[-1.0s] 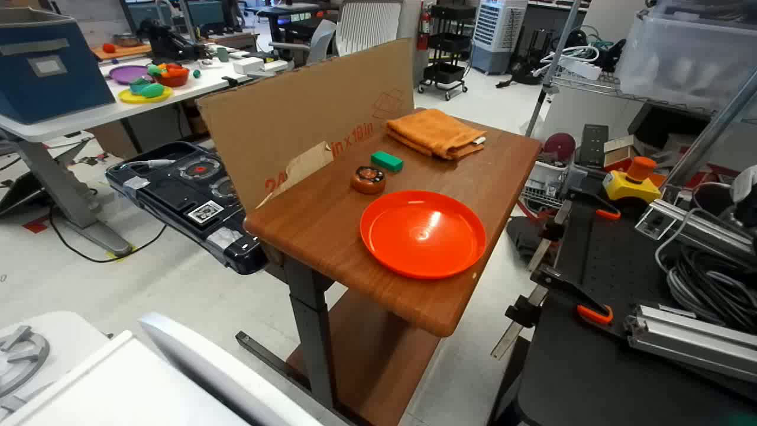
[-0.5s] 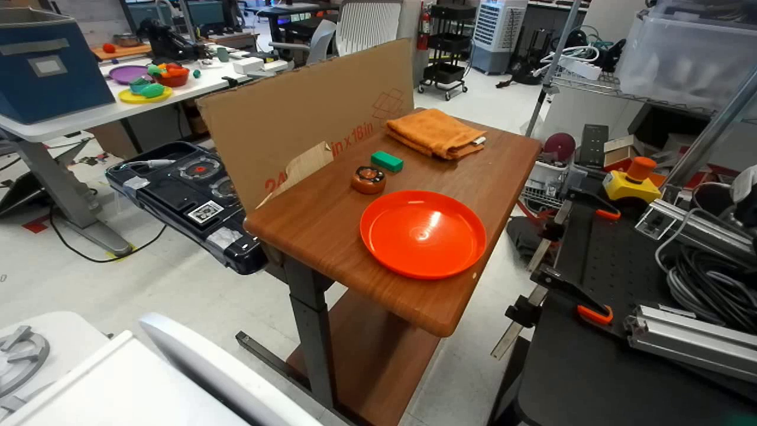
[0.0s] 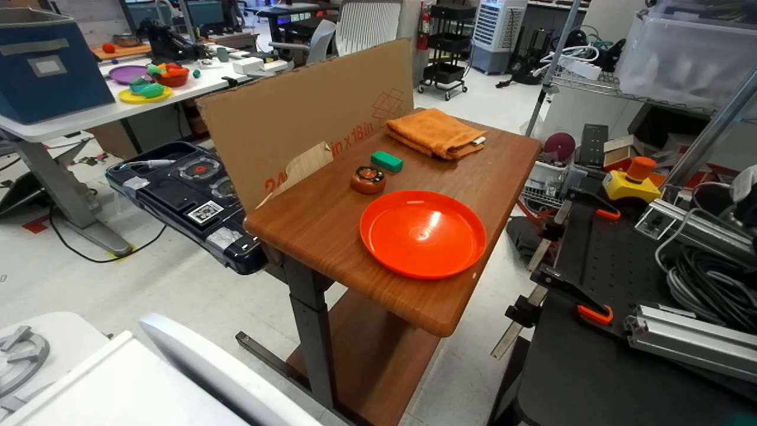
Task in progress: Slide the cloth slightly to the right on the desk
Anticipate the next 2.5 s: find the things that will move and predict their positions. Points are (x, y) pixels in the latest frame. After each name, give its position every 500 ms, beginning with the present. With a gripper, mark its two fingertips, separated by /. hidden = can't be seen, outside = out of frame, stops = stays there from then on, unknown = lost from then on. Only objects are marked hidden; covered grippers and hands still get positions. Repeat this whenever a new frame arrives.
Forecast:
folded orange cloth: (435, 133) (435, 133) (435, 133) (435, 133) (441, 134) (465, 138)
gripper: outside (504, 12)/(480, 20) (444, 68)/(417, 75) (428, 107)/(401, 115) (435, 130)/(409, 140) (462, 130)/(439, 145)

